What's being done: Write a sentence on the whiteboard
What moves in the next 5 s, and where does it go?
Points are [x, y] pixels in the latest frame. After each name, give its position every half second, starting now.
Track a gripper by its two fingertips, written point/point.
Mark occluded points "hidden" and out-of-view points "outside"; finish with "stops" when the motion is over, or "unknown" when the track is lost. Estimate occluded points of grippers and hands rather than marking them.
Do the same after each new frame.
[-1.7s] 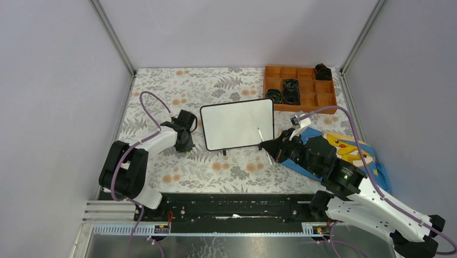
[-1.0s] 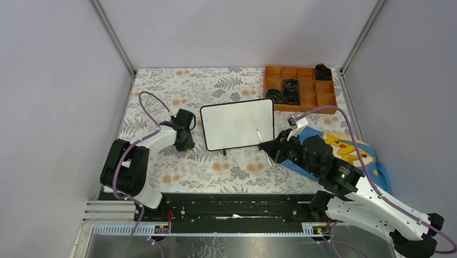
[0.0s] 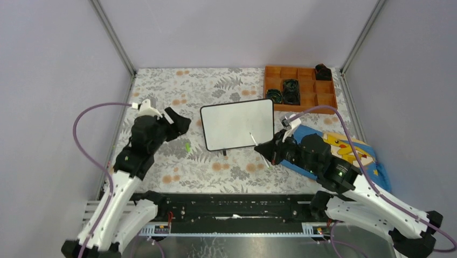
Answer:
white marker pen: [259, 150] [244, 149] [234, 149] [233, 149] [233, 149] [233, 148] [233, 145] [231, 137] [227, 126] [224, 123] [224, 122]
robot's left gripper: [178, 126]/[191, 120] [217, 129]/[220, 133] [228, 133]/[230, 140] [229, 132]/[229, 135] [230, 134]/[230, 136] [229, 138]/[229, 138] [229, 137]/[229, 137] [226, 129]/[226, 129] [220, 118]/[220, 118] [216, 115]/[216, 115] [216, 115]/[216, 115]
robot's right gripper: [256, 146]/[256, 146] [236, 146]/[236, 146] [228, 145]/[228, 145] [228, 145]/[228, 145] [228, 145]/[228, 145] [229, 145]/[229, 145] [229, 145]/[229, 144] [227, 147]/[231, 139] [231, 130]/[233, 127] [230, 127]/[231, 125] [230, 126]/[230, 125]

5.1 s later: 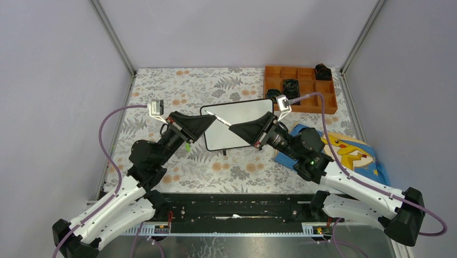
white marker pen: [224, 122] [228, 130] [231, 136] [233, 140] [233, 139] [233, 137] [229, 133] stops
robot's left gripper: [216, 115]/[216, 116] [221, 123]/[220, 126] [224, 128]/[223, 132] [222, 130]/[222, 132] [222, 131]/[222, 131] [219, 130]/[219, 130] [216, 126]/[216, 126] stops
robot's right gripper: [230, 126]/[231, 126] [235, 134]/[235, 133] [236, 141]/[236, 140] [239, 142]/[239, 141] [239, 142]/[239, 141] [237, 138]/[238, 133] [231, 133]/[233, 130] [230, 132]/[231, 130] stops

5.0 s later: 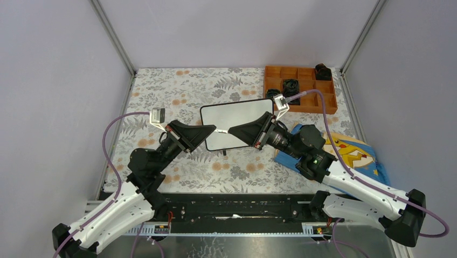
white marker pen: [228, 132] [228, 132] [229, 134] [249, 126] [266, 127] [268, 131] [261, 137] [266, 138] stops
robot's left gripper: [216, 126]/[216, 126] [216, 126]/[216, 126] [216, 127]/[216, 127] [205, 128]/[210, 130] [192, 132]/[206, 131] [194, 131]/[211, 128] [201, 129]/[219, 129] [216, 151]/[232, 153] [223, 154]/[234, 155] [222, 155]/[230, 155] [223, 154]/[229, 154]
robot's right gripper: [229, 129]/[230, 128] [229, 130]/[229, 129] [229, 130]/[229, 130] [249, 124]/[250, 124] [271, 124]/[273, 124] [264, 128]/[266, 128] [257, 132]/[259, 132] [261, 134]/[263, 134] [267, 136]/[269, 135] stops

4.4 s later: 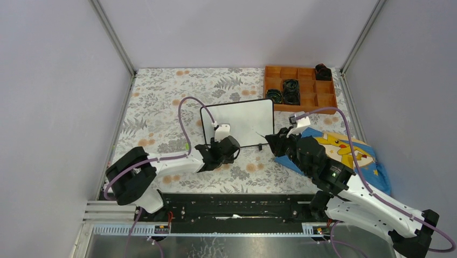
white marker pen: [269, 139] [269, 139] [268, 140] [267, 140] [252, 133] [247, 131] [246, 132] [244, 133] [237, 139] [231, 139] [230, 136]
robot's left gripper: [222, 154]/[230, 155] [223, 154]/[229, 154] [221, 154]/[230, 154] [203, 136]/[220, 135] [189, 121]/[203, 118] [189, 119]/[200, 114] [188, 114]/[199, 110] [189, 117]/[200, 114] [196, 124]/[206, 121] [202, 124]/[209, 122] [205, 126]/[210, 126]
robot's right gripper: [267, 136]/[269, 135] [267, 136]/[269, 135] [267, 136]/[269, 136] [264, 136]/[265, 136] [245, 128]/[247, 127] [245, 124]/[246, 124] [244, 127]/[246, 127] [243, 129]/[244, 128] [233, 135]/[234, 134] [226, 134]/[228, 134] [226, 132]/[228, 132]

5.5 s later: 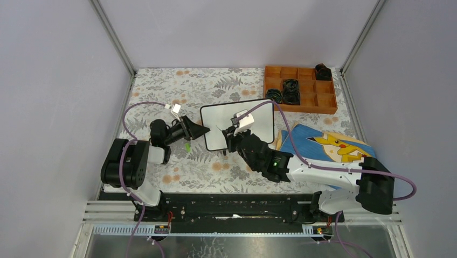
white marker pen: [227, 135] [224, 134] [222, 132] [223, 132] [222, 132] [221, 132] [221, 131] [222, 126] [224, 128] [227, 127] [228, 125]
robot's right gripper: [224, 130]/[226, 130] [220, 130]/[222, 129] [219, 126]/[220, 126] [220, 126]/[222, 125] [219, 125]/[221, 125] [218, 123]/[219, 123] [218, 125]/[220, 124] [218, 121]/[220, 120] [219, 121]/[220, 121] [223, 123]/[225, 122] [225, 118]/[227, 118]

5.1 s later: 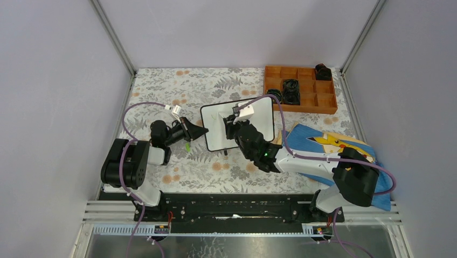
robot's right gripper: [225, 118]/[227, 117] [224, 120]/[226, 120] [222, 125]/[223, 124] [220, 130]/[222, 129] [228, 125]/[229, 124] [227, 124]/[229, 124] [227, 125]/[228, 124] [229, 127]/[230, 127] [230, 125]/[231, 124] stops

